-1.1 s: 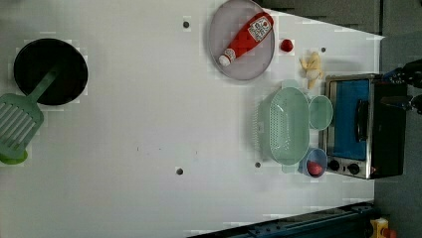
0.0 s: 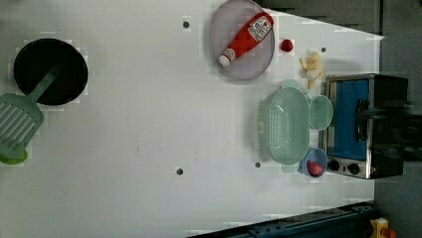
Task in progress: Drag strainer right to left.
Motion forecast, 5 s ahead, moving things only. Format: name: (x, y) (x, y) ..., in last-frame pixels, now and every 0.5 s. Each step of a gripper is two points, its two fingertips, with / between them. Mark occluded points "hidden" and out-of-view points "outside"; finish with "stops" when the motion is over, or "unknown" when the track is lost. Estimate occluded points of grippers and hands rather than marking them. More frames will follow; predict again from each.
green oval strainer: (286, 126) (286, 126) (286, 126) (279, 125) (270, 124) (260, 126) (243, 132) (223, 133) (203, 135) (184, 136) (164, 139)
black robot gripper: (356, 116)/(361, 149) (306, 115)/(316, 144) (276, 112)/(281, 139) (263, 112)/(267, 141) (254, 111)/(258, 141) (242, 113)/(245, 145) (222, 117)/(225, 151) (199, 119)/(202, 151) (175, 120)/(179, 152) (153, 121)/(157, 153) (133, 125)/(138, 158)

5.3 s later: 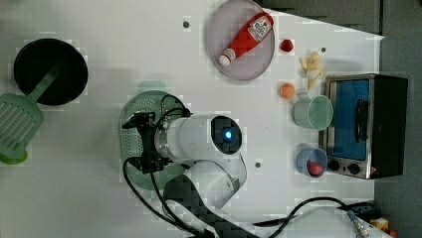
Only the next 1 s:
black robot gripper: (122, 126)/(127, 160) (199, 102)/(212, 136) (327, 89)/(339, 123)

